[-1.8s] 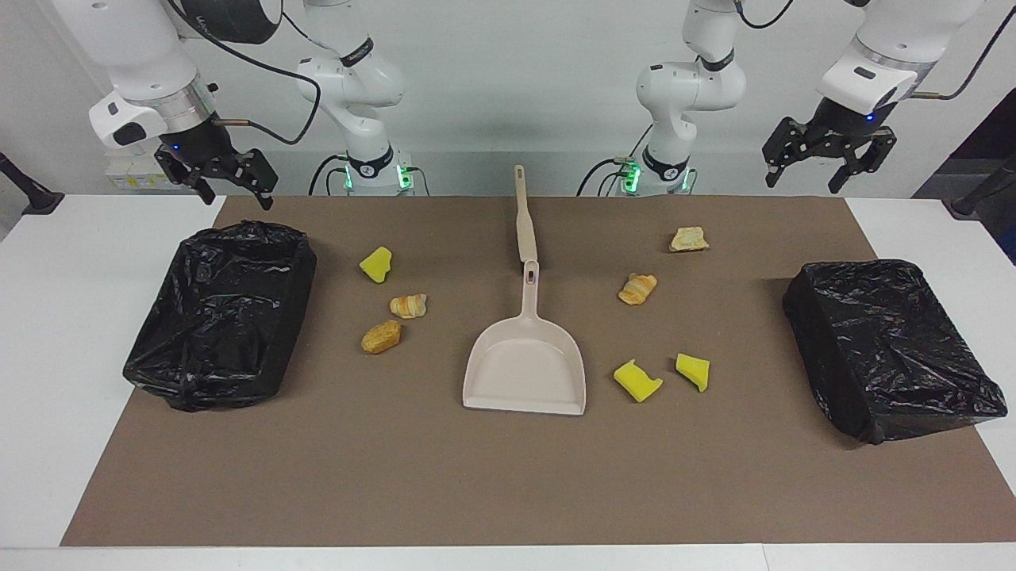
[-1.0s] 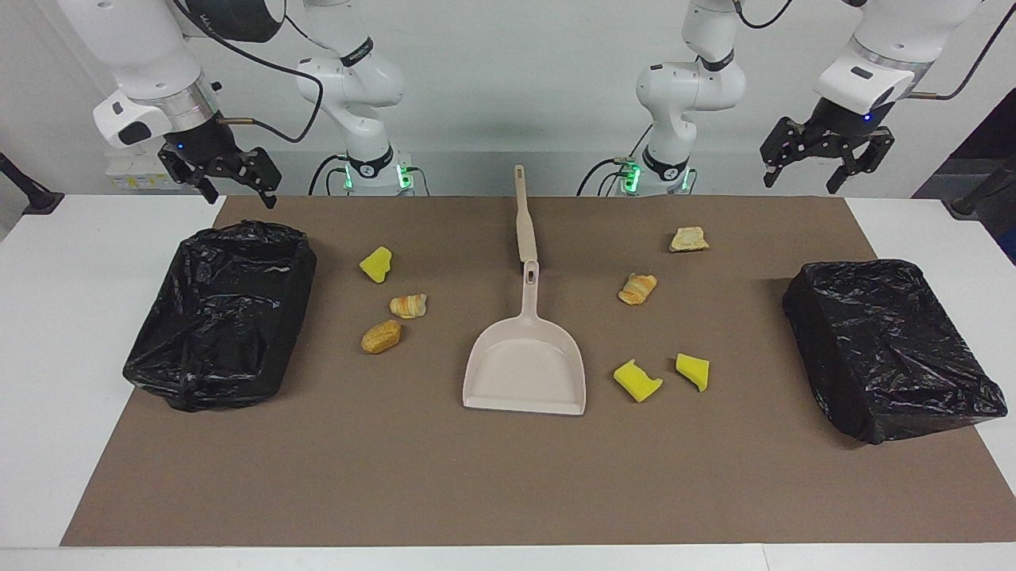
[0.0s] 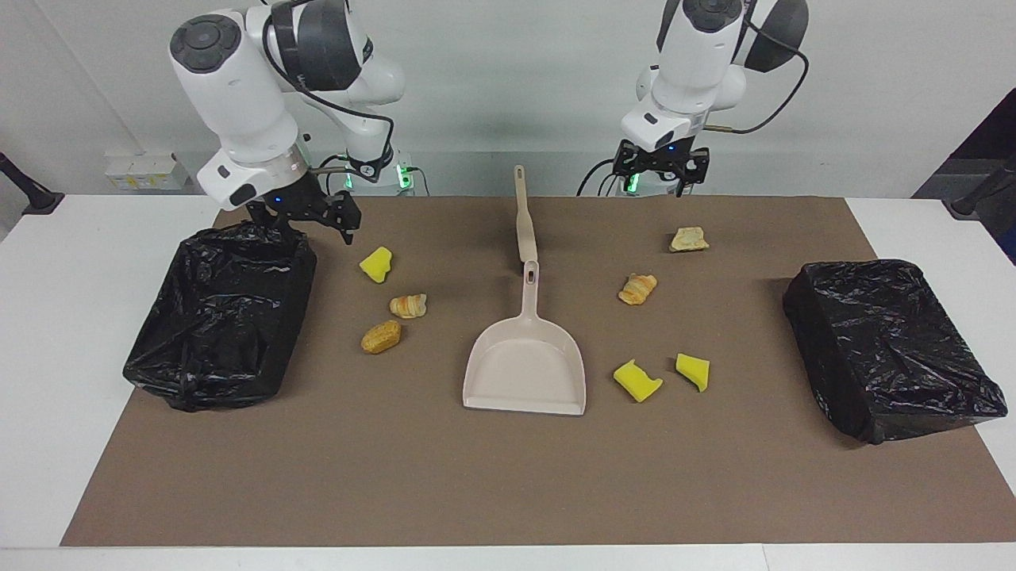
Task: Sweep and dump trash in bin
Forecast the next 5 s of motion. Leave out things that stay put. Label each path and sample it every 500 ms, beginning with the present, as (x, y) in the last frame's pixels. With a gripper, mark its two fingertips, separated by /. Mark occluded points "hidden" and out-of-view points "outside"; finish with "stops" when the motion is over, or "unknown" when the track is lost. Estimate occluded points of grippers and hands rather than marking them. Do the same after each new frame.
beige dustpan: (525, 358) (525, 358) (525, 358) (525, 358) (526, 359) (529, 361) (515, 367) (490, 342) (488, 317) (500, 315) (503, 314)
beige hand brush: (525, 220) (525, 220) hidden hidden hidden hidden (610, 260) (677, 309) (734, 357) (722, 367) (654, 349)
yellow sponge piece: (637, 381) (637, 381) (637, 381) (637, 381) (637, 381) (637, 381) (637, 381) (637, 381) (637, 381) (637, 381) (604, 373)
yellow sponge wedge: (692, 371) (692, 371) (692, 371) (692, 371) (692, 371) (692, 371) (692, 371) (692, 371) (692, 371) (692, 371) (632, 347)
robot's left gripper: (629, 189)/(678, 194) (560, 185)/(603, 190) (512, 190)/(549, 193) (503, 193)/(539, 196) (506, 198)/(536, 200) (525, 197)/(535, 198) (575, 210)/(586, 211) (660, 264)/(672, 264) (749, 320)/(762, 321) (725, 326)/(738, 327) (659, 311)/(671, 315)
robot's right gripper: (293, 239)/(347, 240) (401, 276)/(450, 282) (474, 288)/(520, 296) (511, 297)/(555, 301) (511, 294)/(547, 298) (520, 295)/(534, 296) (478, 305)/(492, 299) (409, 321)/(416, 307) (424, 301)/(426, 288) (440, 310)/(440, 298) (438, 311)/(439, 298)

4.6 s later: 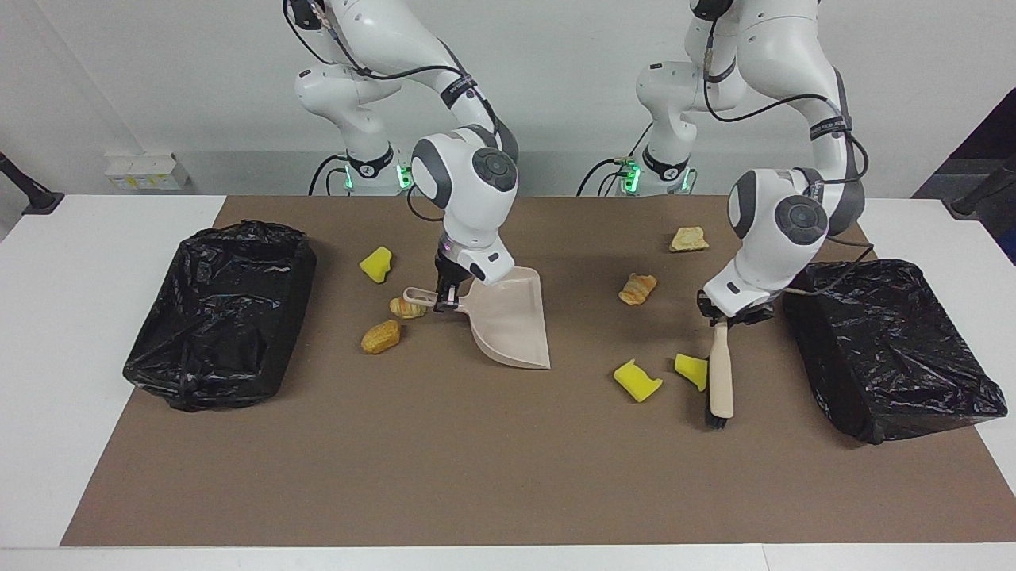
beige dustpan: (503, 314) (503, 314) (503, 314) (504, 314) (508, 310) (517, 301) (525, 293) stops
beige hand brush: (719, 370) (631, 342) (563, 295) (560, 276) (600, 258) (677, 245) (717, 225) (712, 230) (662, 272) (604, 275) (559, 266)
yellow sponge piece: (637, 381) (592, 370) (538, 346) (539, 343) (555, 339) (566, 328) (575, 317) (575, 316) (575, 316) (554, 314) (522, 313)
yellow sponge wedge: (692, 371) (610, 339) (550, 300) (552, 302) (564, 305) (573, 297) (578, 287) (579, 286) (579, 285) (560, 281) (520, 277)
striped croissant piece: (638, 289) (638, 289) (638, 289) (638, 289) (638, 289) (638, 289) (638, 289) (638, 289) (612, 305) (584, 316) (551, 316)
pale bread chunk: (689, 239) (689, 239) (689, 239) (689, 239) (689, 239) (689, 239) (689, 240) (687, 241) (634, 283) (586, 290) (540, 286)
robot's left gripper: (712, 324)/(725, 326) (639, 300)/(650, 304) (566, 255)/(577, 258) (555, 238)/(566, 240) (574, 209)/(585, 209) (656, 212)/(667, 208) (691, 187)/(699, 181) (680, 205)/(688, 199) (631, 246)/(640, 242) (579, 244)/(590, 242) (543, 230)/(553, 230)
robot's right gripper: (439, 311)/(439, 298) (439, 311)/(439, 298) (440, 310)/(440, 298) (438, 314)/(439, 301) (442, 313)/(443, 300) (456, 303)/(456, 291) stops

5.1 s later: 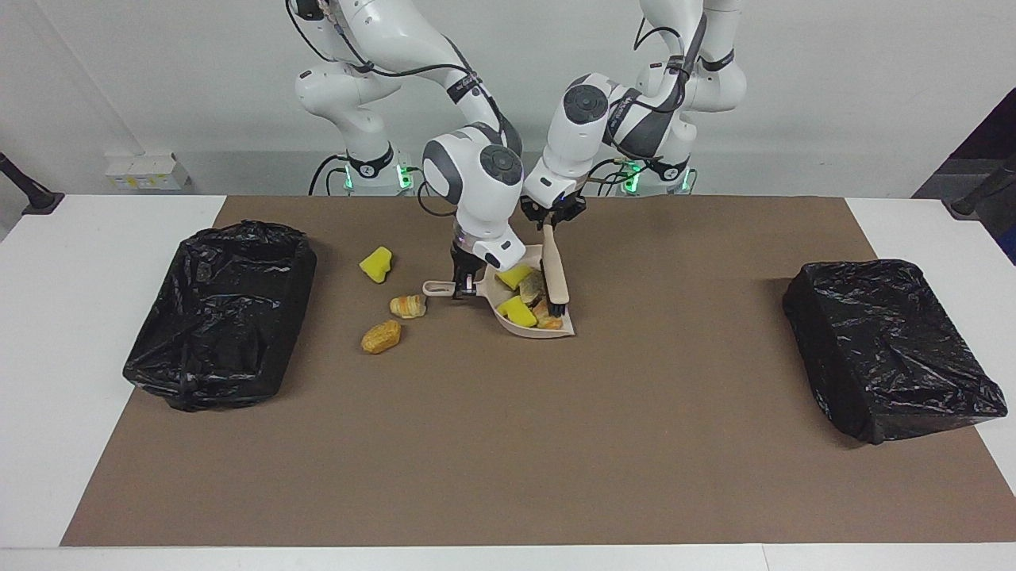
beige dustpan: (519, 292) (519, 292) (505, 289) (450, 282) (375, 276) (265, 270) (182, 270) (171, 269) (161, 256) (181, 263) (261, 304)
beige hand brush: (552, 265) (563, 249) (593, 235) (594, 240) (592, 243) (587, 240) (573, 235) (551, 228) (540, 225) stops
yellow sponge piece: (518, 312) (518, 312) (502, 310) (442, 304) (362, 298) (245, 291) (159, 288) (195, 296) (230, 300) (235, 303) hidden
yellow sponge wedge: (514, 276) (514, 276) (500, 272) (449, 263) (380, 254) (275, 247) (199, 246) (226, 257) (245, 266) (238, 276) hidden
striped croissant piece: (546, 316) (546, 314) (533, 313) (477, 309) (400, 305) (282, 301) (194, 303) (228, 300) (265, 291) (268, 295) hidden
pale bread chunk: (533, 285) (535, 285) (522, 283) (471, 278) (399, 272) (289, 266) (207, 268) (220, 305) (237, 331) (243, 335) hidden
robot's left gripper: (539, 229)/(549, 229) (549, 211)/(560, 211) (576, 193)/(587, 192) (575, 205)/(586, 204) (575, 205)/(586, 204) (574, 205)/(585, 204) (559, 197)/(570, 196) (535, 198)/(545, 197) (526, 195)/(536, 195) (520, 195)/(534, 195) (530, 206)/(568, 207)
robot's right gripper: (457, 299)/(456, 287) (457, 299)/(456, 287) (441, 295)/(440, 282) (393, 282)/(395, 269) (288, 275)/(294, 262) (153, 263)/(163, 249) (76, 238)/(87, 225) (90, 247)/(98, 233) (38, 212)/(48, 197) (78, 221)/(90, 208) (190, 248)/(206, 239)

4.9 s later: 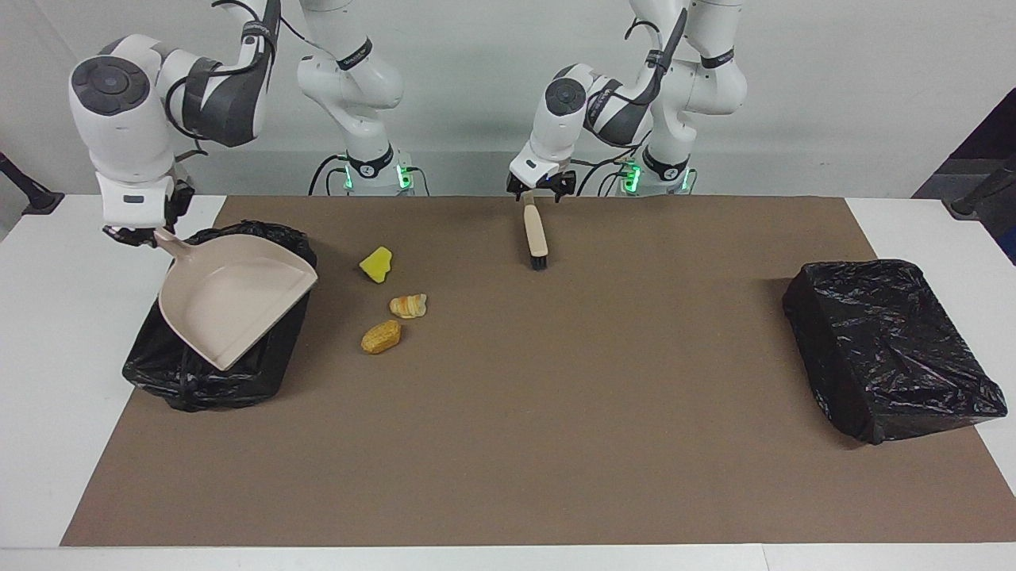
beige dustpan: (232, 295) (329, 324) (441, 330) (515, 340) (548, 358) stops
robot's left gripper: (518, 200)/(552, 201) (581, 222)/(624, 226) (699, 214)/(753, 223) (756, 199)/(815, 207) (755, 197)/(814, 206) (756, 196)/(815, 205) (742, 189)/(802, 199) (651, 219)/(705, 227) (562, 264)/(607, 269) (523, 292)/(565, 296) (532, 301)/(555, 303)
robot's right gripper: (149, 243)/(165, 233) (288, 258)/(305, 252) (416, 258)/(431, 254) (499, 275)/(514, 273) (532, 296)/(546, 295) (526, 287)/(559, 286) (510, 231)/(555, 229) (507, 192)/(546, 188) (506, 183)/(543, 181) (515, 185)/(542, 184) (527, 189)/(537, 189)

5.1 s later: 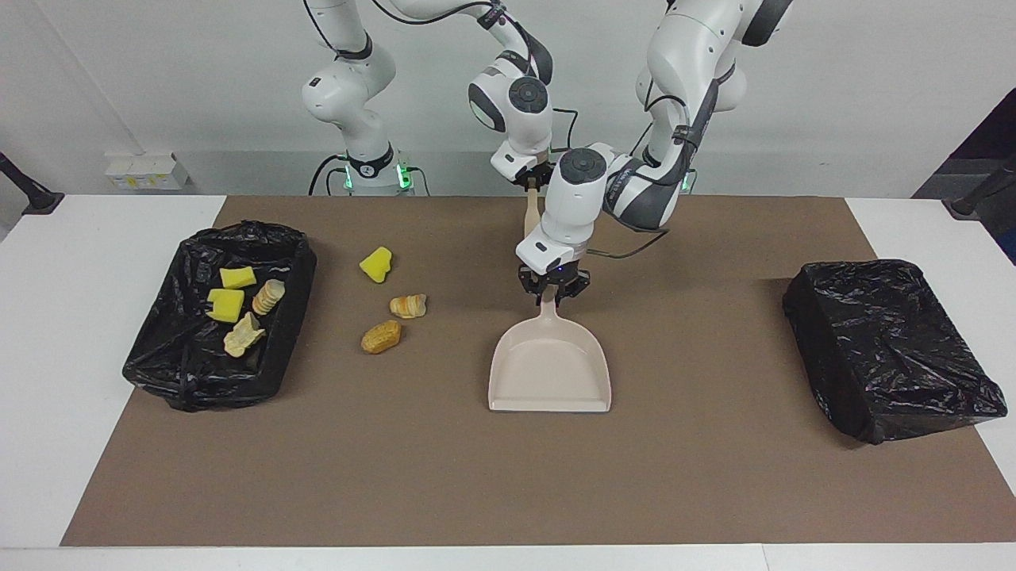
beige dustpan: (549, 358) (556, 359) (578, 347) (566, 327) (542, 311) stops
beige hand brush: (532, 220) (490, 227) (415, 237) (351, 245) (351, 232) (377, 245) (415, 268) (423, 287) (368, 301) (354, 302) (410, 299)
yellow sponge piece: (376, 263) (376, 263) (376, 263) (376, 263) (376, 263) (392, 270) (437, 289) (457, 302) (463, 306) (463, 306) (473, 302)
striped croissant piece: (408, 306) (408, 306) (408, 306) (408, 306) (408, 306) (412, 309) (426, 319) (441, 327) (446, 330) (446, 330) (466, 334)
golden bread roll: (381, 336) (381, 336) (381, 336) (381, 336) (381, 336) (381, 336) (381, 336) (381, 336) (381, 336) (393, 333) (434, 328)
robot's left gripper: (537, 303)/(555, 305) (566, 302)/(580, 306) (617, 294)/(629, 302) (614, 287)/(622, 298) (591, 281)/(596, 293) stops
robot's right gripper: (527, 190)/(537, 190) (491, 185)/(502, 186) (424, 190)/(435, 191) (370, 196)/(381, 200) (368, 184)/(377, 188) (396, 202)/(406, 206) (439, 223)/(449, 226) (464, 237)/(475, 241) (374, 244)/(387, 246) (344, 248)/(356, 248) (407, 255)/(418, 255)

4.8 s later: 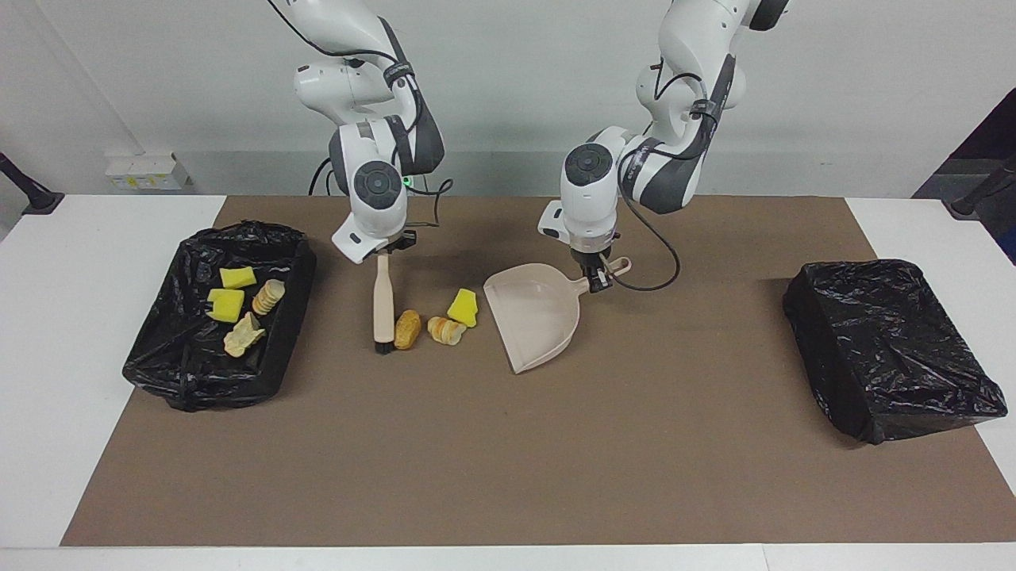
beige dustpan: (537, 309) (538, 309) (538, 309) (540, 307) (556, 304) (629, 288) (738, 287) (855, 295) (929, 300) (951, 300) (960, 297)
beige hand brush: (383, 298) (445, 299) (499, 293) (495, 284) (455, 277) (421, 279) (462, 260) (512, 237) (536, 227) stops
yellow sponge piece: (463, 306) (485, 297) (520, 287) (536, 282) (552, 280) (624, 263) (727, 261) (832, 270) (900, 274) (900, 279) (865, 296)
striped croissant piece: (446, 330) (491, 340) (530, 343) (540, 341) (549, 338) (622, 323) (739, 321) (867, 328) (943, 332) (926, 342) (868, 360)
golden bread roll: (408, 328) (466, 328) (528, 314) (552, 305) (567, 305) (641, 290) (751, 287) (869, 292) (942, 294) (921, 306) (865, 329)
robot's left gripper: (588, 280)/(594, 291) (588, 279)/(595, 290) (589, 278)/(595, 289) (591, 278)/(596, 289) (606, 282)/(610, 294) (681, 267)/(686, 280) (809, 264)/(818, 276) (926, 262)/(941, 274) (1014, 255)/outside outside outside
robot's right gripper: (377, 251)/(389, 251) (447, 256)/(458, 257) (493, 251)/(504, 249) (491, 241)/(502, 239) (442, 228)/(454, 226) (404, 230)/(416, 230) (446, 214)/(458, 212) (502, 191)/(513, 190) (529, 188)/(539, 187) (523, 181)/(547, 179) (499, 206)/(539, 206)

